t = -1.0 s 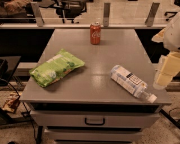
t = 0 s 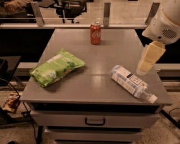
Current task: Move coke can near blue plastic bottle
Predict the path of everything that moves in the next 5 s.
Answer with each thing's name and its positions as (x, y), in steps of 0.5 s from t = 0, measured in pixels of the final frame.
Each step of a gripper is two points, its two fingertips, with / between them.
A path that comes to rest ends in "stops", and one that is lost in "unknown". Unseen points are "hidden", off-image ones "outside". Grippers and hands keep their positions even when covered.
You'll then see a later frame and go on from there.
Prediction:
red coke can: (96, 33) (96, 33) (96, 33) (96, 33) (96, 33) (96, 33) (96, 33) (96, 33) (96, 33) (97, 35) (100, 37)
robot gripper: (140, 73)/(139, 67) (123, 61)/(122, 56) (107, 52)/(108, 48) (100, 48)/(101, 43) (95, 44)/(97, 40) (91, 40)/(94, 36) (89, 37)/(92, 33) (87, 36)/(91, 32) (90, 34)/(93, 31) (92, 34)/(94, 31) (96, 37)/(98, 34)

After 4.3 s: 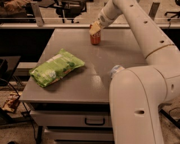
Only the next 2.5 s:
red coke can: (95, 34) (99, 36) (102, 38) (107, 42) (113, 49) (115, 54)
robot gripper: (91, 33)/(93, 31) (95, 36)/(97, 33) (98, 39)/(100, 35) (103, 43)/(104, 39) (109, 49)/(110, 45) (111, 54)/(112, 50)

